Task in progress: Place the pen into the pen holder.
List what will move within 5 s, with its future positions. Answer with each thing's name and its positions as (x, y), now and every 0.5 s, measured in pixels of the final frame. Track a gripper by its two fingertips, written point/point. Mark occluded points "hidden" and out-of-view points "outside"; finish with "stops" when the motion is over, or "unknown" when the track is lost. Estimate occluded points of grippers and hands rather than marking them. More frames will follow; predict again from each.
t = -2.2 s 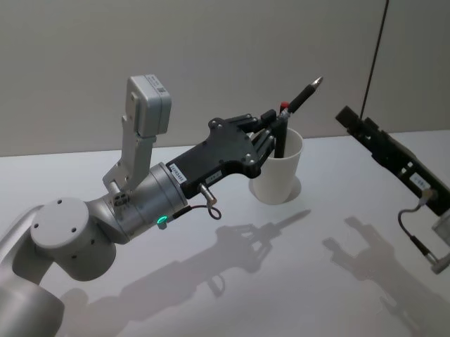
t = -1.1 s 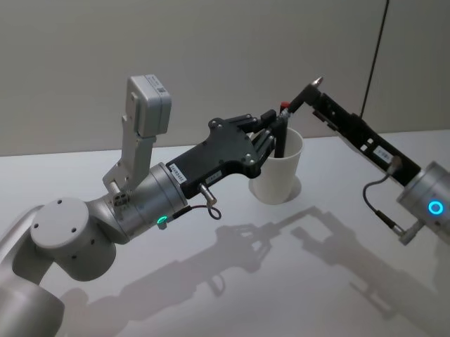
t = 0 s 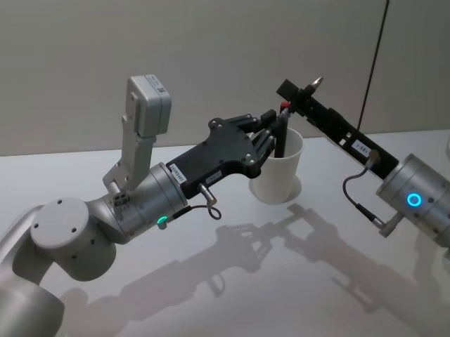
black pen with silver tip: (287, 112) (287, 111) (287, 111) (288, 111) (288, 111) (288, 111) (299, 100) (310, 89) (309, 80) (297, 84) (285, 104)
robot's left gripper: (276, 119)/(282, 124) (276, 118)/(282, 124) (276, 119)/(282, 124) (276, 119)/(282, 124) (275, 117)/(284, 125) (269, 108)/(295, 132) (263, 104)/(300, 138) stops
robot's right gripper: (283, 85)/(298, 101) (284, 86)/(299, 101) (286, 88)/(295, 97) (292, 93)/(294, 96) (292, 94)/(294, 96) (292, 94)/(294, 96) (299, 88)/(301, 90) (318, 66)/(322, 67) (319, 52)/(324, 50) (294, 65)/(299, 62) (280, 84)/(285, 81)

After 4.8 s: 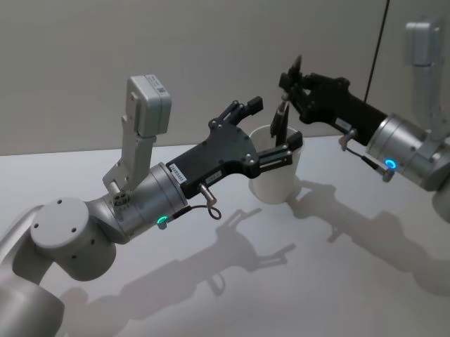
black pen with silver tip: (286, 95) (283, 117) (279, 138) (277, 150) stops
black marker with red end: (280, 147) (276, 147) (272, 147) (268, 147) stops
robot's left gripper: (263, 104)/(300, 138) (263, 104)/(300, 138) (263, 104)/(300, 138) (263, 104)/(300, 138) (263, 104)/(300, 138) (259, 105)/(297, 138) (237, 111)/(278, 140) (210, 116)/(254, 141) (188, 118)/(233, 142) stops
robot's right gripper: (283, 78)/(288, 75) (277, 94)/(282, 91) (269, 105)/(284, 94) (260, 112)/(292, 91) (271, 101)/(307, 79) (285, 97)/(323, 77) (301, 116)/(342, 98) (322, 136)/(366, 119) (343, 153)/(391, 138) (346, 156)/(394, 141) (346, 156)/(394, 141)

